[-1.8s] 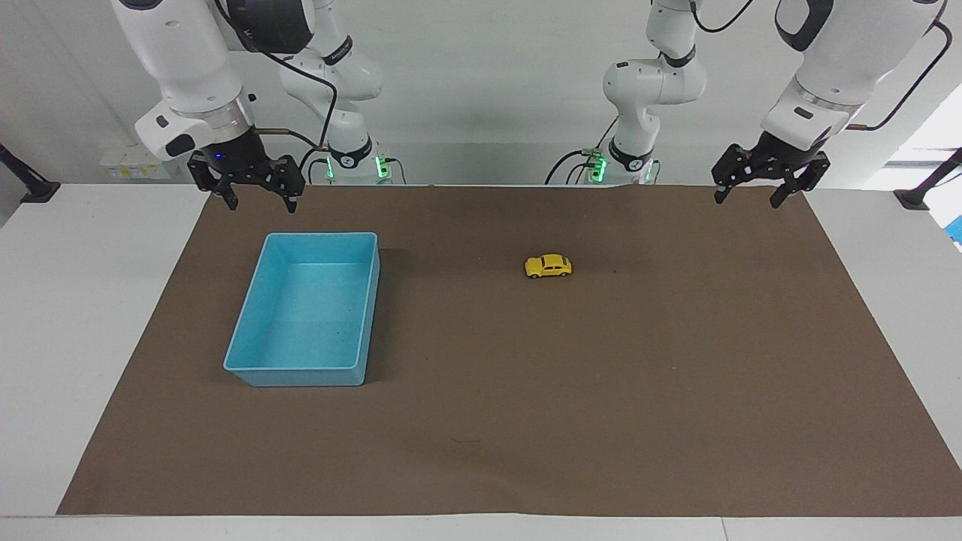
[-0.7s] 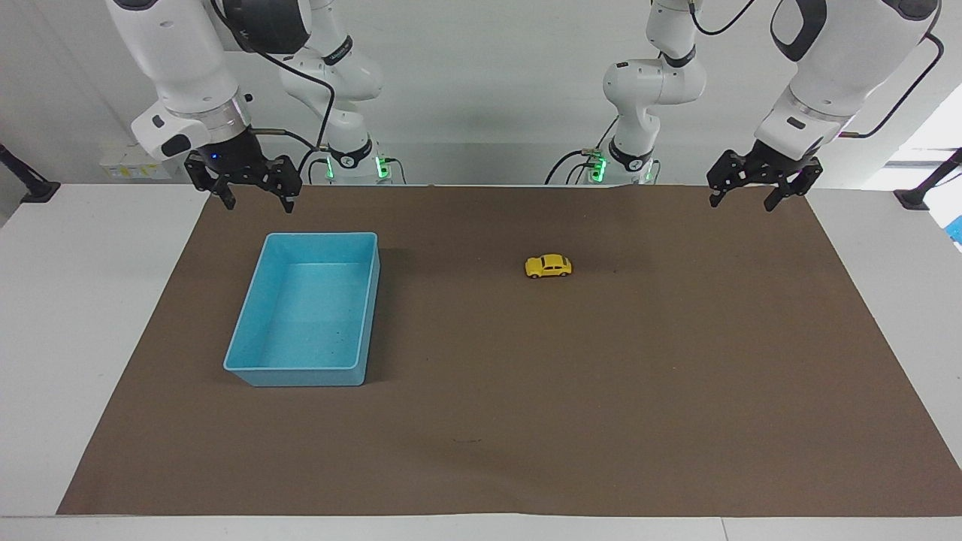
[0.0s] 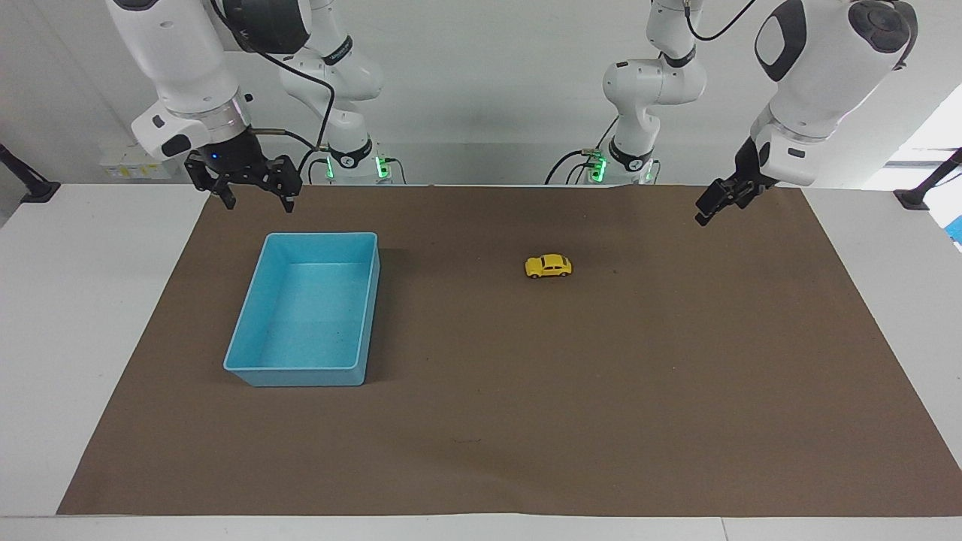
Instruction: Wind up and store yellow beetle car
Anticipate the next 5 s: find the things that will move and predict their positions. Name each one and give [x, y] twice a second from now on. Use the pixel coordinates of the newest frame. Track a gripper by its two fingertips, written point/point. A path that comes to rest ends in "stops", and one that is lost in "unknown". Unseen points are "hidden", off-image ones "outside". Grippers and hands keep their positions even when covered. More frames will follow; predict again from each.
yellow beetle toy car: [549, 266] [549, 266] [549, 266] [549, 266] [549, 266] [549, 266] [549, 269] [547, 281] [537, 310] [539, 328] [575, 333]
robot's left gripper: [704, 221]/[740, 205] [710, 226]/[732, 198] [735, 221]/[723, 184] [647, 241]/[633, 205] [576, 267]/[561, 237] [555, 284]/[538, 256] [553, 282]/[542, 263] [549, 285]/[541, 271] [541, 323]/[532, 308] [540, 338]/[532, 323] [577, 343]/[568, 328]

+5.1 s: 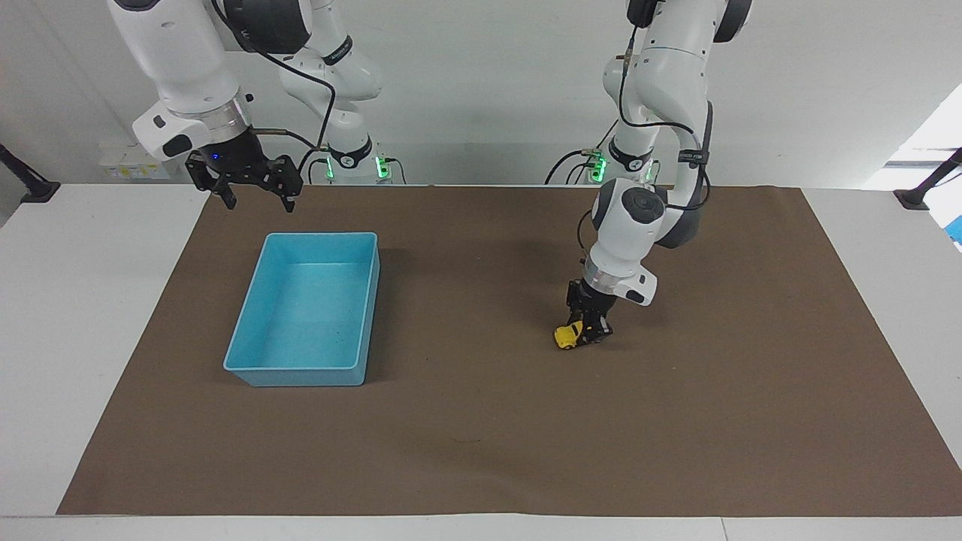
yellow beetle toy car: [579, 334] [604, 337] [605, 340] [532, 356] [423, 378] [391, 385] stops
robot's left gripper: [581, 344]/[572, 329] [608, 348]/[599, 332] [631, 355]/[615, 327] [635, 344]/[616, 307] [633, 344]/[622, 307] [626, 342]/[628, 308] [631, 296]/[660, 277] [663, 257]/[712, 259] [681, 236]/[734, 245] [702, 174]/[758, 183] [700, 165]/[756, 174]
robot's right gripper: [234, 205]/[288, 208] [234, 205]/[288, 208] [234, 205]/[288, 208] [234, 205]/[288, 208] [233, 205]/[287, 208] [232, 205]/[286, 209] [271, 217]/[315, 234] [307, 237]/[332, 268] [340, 269]/[347, 307] [379, 298]/[381, 337] [390, 324]/[391, 364]

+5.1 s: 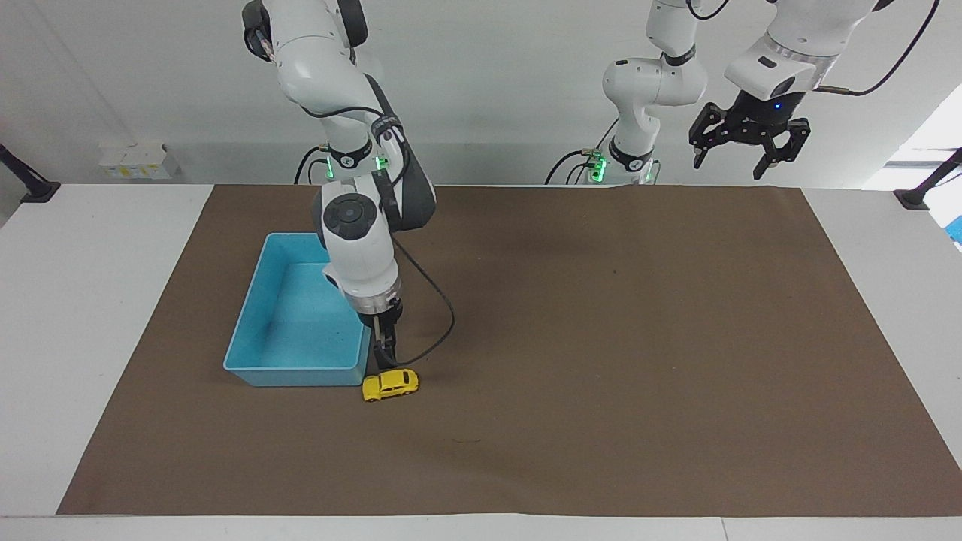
yellow beetle toy car: [391, 385] [391, 385] [391, 384] [407, 370] [413, 345] [393, 310] [367, 301] [343, 294] [320, 294] [305, 291] [312, 289]
robot's left gripper: [700, 165]/[755, 174] [702, 172]/[757, 182] [708, 180]/[762, 189] [708, 180]/[762, 189] [708, 180]/[762, 189] [708, 180]/[762, 189] [708, 180]/[762, 189] [708, 180]/[762, 189] [708, 179]/[762, 189] [726, 179]/[779, 187] [732, 186]/[785, 193]
robot's right gripper: [390, 325]/[390, 365] [386, 347]/[387, 385] [389, 363]/[391, 391] [409, 361]/[411, 378] [414, 332]/[415, 350] [392, 293]/[390, 312] [365, 289]/[369, 307] [333, 282]/[344, 297] [302, 277]/[317, 288] [298, 280]/[317, 284] [304, 279]/[322, 279]

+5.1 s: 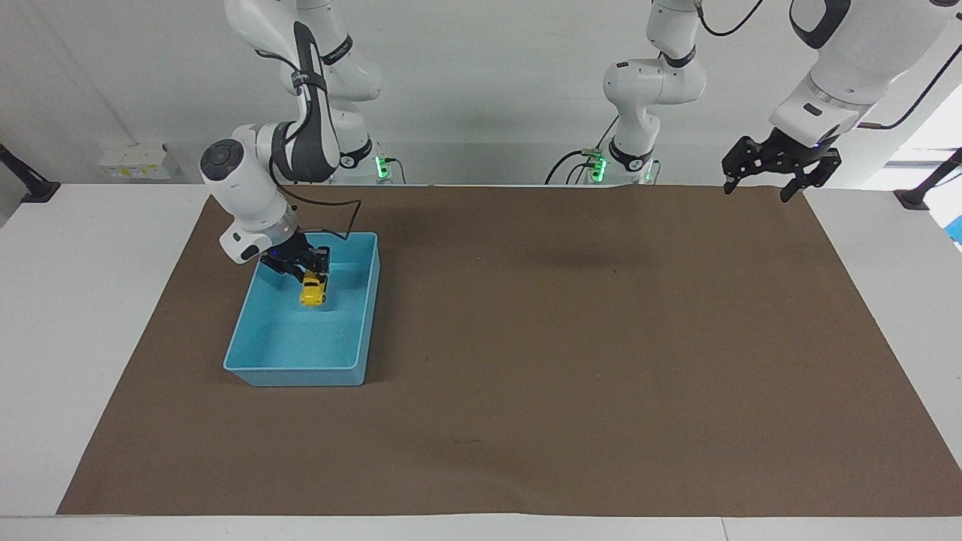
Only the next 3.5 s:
robot's right gripper: [304, 280]/[322, 279] [314, 284]/[332, 284] [310, 288]/[344, 286] [289, 283]/[332, 279] [262, 268]/[309, 271] [233, 228]/[286, 232] [224, 201]/[279, 205] [226, 205]/[280, 208]

